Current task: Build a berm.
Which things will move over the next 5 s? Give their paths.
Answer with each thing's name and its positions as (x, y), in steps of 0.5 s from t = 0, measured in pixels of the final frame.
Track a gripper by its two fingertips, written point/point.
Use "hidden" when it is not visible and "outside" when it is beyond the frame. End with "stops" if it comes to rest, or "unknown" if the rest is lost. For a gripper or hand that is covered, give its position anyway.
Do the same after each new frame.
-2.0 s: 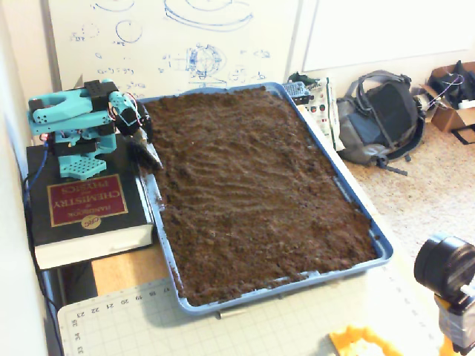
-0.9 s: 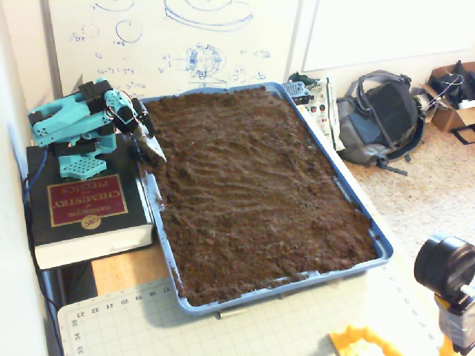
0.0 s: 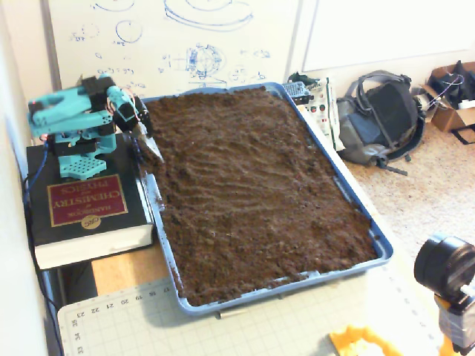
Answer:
metal scoop blade: (148, 145) (148, 133) (148, 141) (151, 145) (152, 146) (158, 145) (166, 146) (175, 147) (183, 150) (187, 151) (191, 150)
robot gripper: (144, 138)/(151, 134) (147, 125)/(154, 122) (150, 132)/(158, 129) (154, 135)/(161, 134) (156, 136)/(163, 135) (163, 136)/(170, 135) (170, 137)/(177, 136) (178, 140)/(186, 138) (186, 142)/(194, 140) (192, 144)/(199, 142) (195, 144)/(202, 142)

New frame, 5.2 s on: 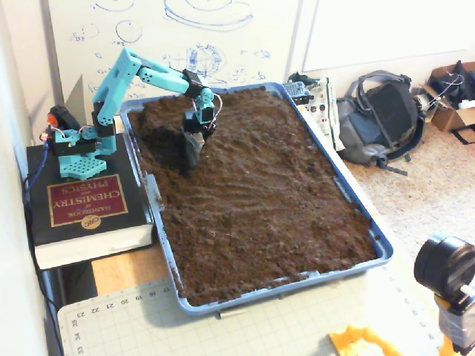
metal scoop blade: (192, 150) (195, 133) (177, 123) (162, 123) (154, 129) (151, 136) (154, 135) (157, 134) (162, 134) (167, 134) (172, 130)
robot gripper: (196, 143)/(203, 141) (196, 124)/(203, 121) (179, 114)/(186, 111) (165, 114)/(172, 111) (157, 120)/(164, 117) (154, 126)/(162, 124) (157, 125)/(165, 123) (161, 124)/(168, 122) (166, 124)/(173, 122) (171, 123)/(178, 121) (174, 121)/(182, 118)

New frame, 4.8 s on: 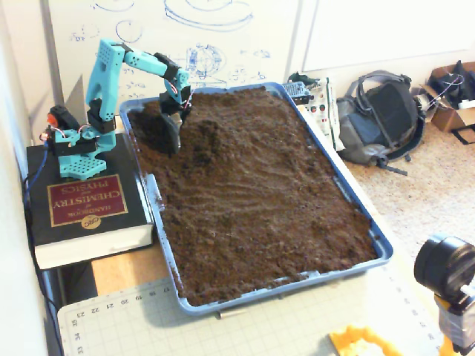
metal scoop blade: (170, 133) (174, 125) (178, 117) (159, 123) (144, 127) (145, 126) (150, 126) (158, 125) (173, 121) (179, 122) (185, 119)
robot gripper: (174, 123)/(181, 121) (175, 117)/(183, 114) (176, 111)/(184, 108) (160, 114)/(168, 111) (147, 116)/(155, 113) (149, 115)/(156, 112) (154, 116)/(161, 113) (162, 116)/(169, 113) (174, 113)/(182, 111) (180, 115)/(188, 113) (184, 112)/(193, 109)

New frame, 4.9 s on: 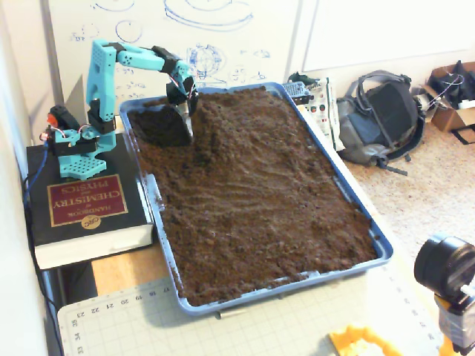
metal scoop blade: (184, 120) (191, 115) (174, 126) (151, 143) (151, 159) (157, 164) (168, 165) (176, 165) (184, 164) (193, 163) (202, 159)
robot gripper: (183, 113)/(192, 111) (189, 108)/(197, 105) (169, 117)/(177, 113) (149, 133)/(157, 130) (153, 148)/(161, 145) (160, 155)/(168, 152) (172, 156)/(180, 153) (180, 156)/(187, 152) (188, 155)/(196, 152) (196, 155)/(205, 151) (205, 151)/(213, 147)

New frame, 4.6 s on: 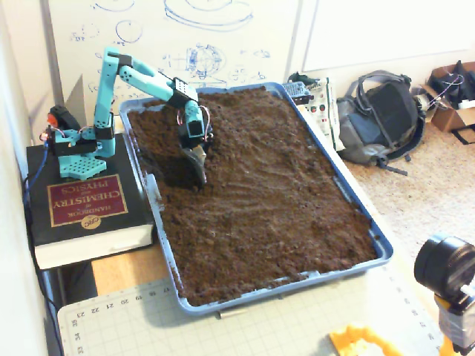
metal scoop blade: (194, 163) (204, 158) (213, 153) (220, 149) (225, 139) (232, 122) (242, 134) (253, 146) (263, 157) (257, 158) (250, 159)
robot gripper: (198, 155)/(206, 151) (207, 150)/(215, 146) (216, 144)/(224, 140) (223, 139)/(231, 135) (224, 129)/(232, 125) (228, 116)/(236, 113) (238, 128)/(246, 125) (248, 139)/(257, 136) (258, 151)/(267, 148) (252, 152)/(261, 150) (245, 154)/(254, 152)

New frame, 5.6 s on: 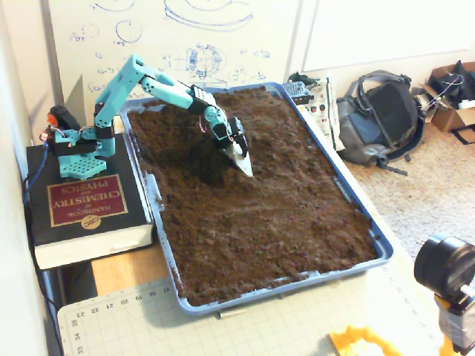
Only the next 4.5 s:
metal scoop blade: (239, 158) (233, 156) (243, 128) (263, 119) (261, 135) (254, 142) (245, 141) (237, 141) (236, 127) (235, 114)
robot gripper: (236, 154)/(245, 154) (230, 150)/(239, 150) (236, 121)/(244, 119) (254, 112)/(262, 110) (254, 128)/(263, 126) (249, 134)/(258, 133) (241, 134)/(250, 133) (233, 134)/(241, 133) (231, 120)/(239, 119) (228, 106)/(236, 104)

